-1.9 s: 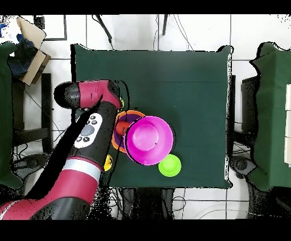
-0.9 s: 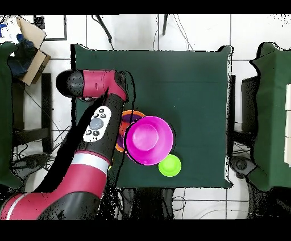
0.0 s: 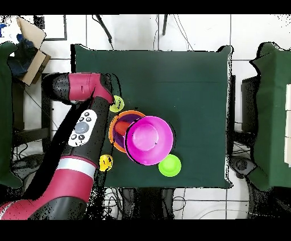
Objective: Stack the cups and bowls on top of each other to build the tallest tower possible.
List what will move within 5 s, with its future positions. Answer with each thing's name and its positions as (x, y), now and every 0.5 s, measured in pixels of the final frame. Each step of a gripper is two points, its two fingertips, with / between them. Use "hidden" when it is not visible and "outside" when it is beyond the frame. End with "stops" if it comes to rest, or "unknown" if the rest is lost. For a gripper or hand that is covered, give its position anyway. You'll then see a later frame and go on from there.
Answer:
gripper: (97, 88)/(103, 94) (97, 94)/(103, 100) (104, 102)/(110, 106) (108, 105)/(113, 110) (103, 105)/(109, 110) (96, 100)/(102, 105) (96, 96)/(101, 102) (96, 96)/(102, 102) (101, 95)/(107, 101) (113, 94)/(118, 101) (115, 95)/(121, 102)

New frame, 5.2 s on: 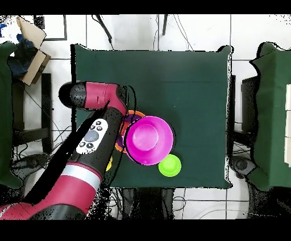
translucent yellow-green cup: hidden (118, 104) (118, 104) (118, 104) (118, 105) (117, 104) (117, 105) hidden hidden (103, 100) hidden
gripper: (114, 94)/(119, 101) (112, 92)/(117, 98) (109, 95)/(115, 102) (109, 99)/(115, 106) (111, 101)/(117, 107) (109, 99)/(115, 105) (113, 100)/(113, 100) (111, 99)/(111, 99) (105, 98)/(105, 98) (99, 88)/(99, 88) (99, 96)/(99, 96)

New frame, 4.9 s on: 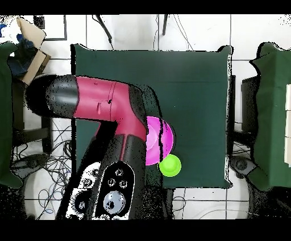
translucent yellow-green cup: hidden hidden hidden (138, 125) (142, 126) (140, 125) (140, 124) (145, 125) (145, 133) (157, 132) (161, 132)
large pink bowl: (149, 141) (149, 141) (149, 141) (149, 141) (149, 141) (149, 141) (149, 141) (150, 141) (150, 141) (151, 138) (152, 135)
gripper: (99, 93)/(99, 93) (106, 107)/(106, 107) (122, 115)/(122, 115) (136, 118)/(136, 118) (140, 119)/(140, 119) (137, 119)/(137, 119) (137, 117)/(137, 117) (141, 119)/(141, 119) (141, 126)/(141, 126) (133, 129)/(140, 136) (130, 128)/(138, 135)

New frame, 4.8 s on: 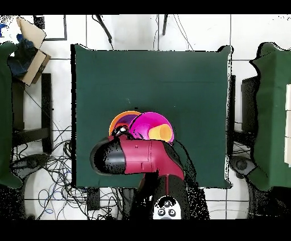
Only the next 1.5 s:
gripper: (131, 129)/(139, 136) (129, 128)/(137, 135) (128, 128)/(136, 135) (118, 123)/(126, 131)

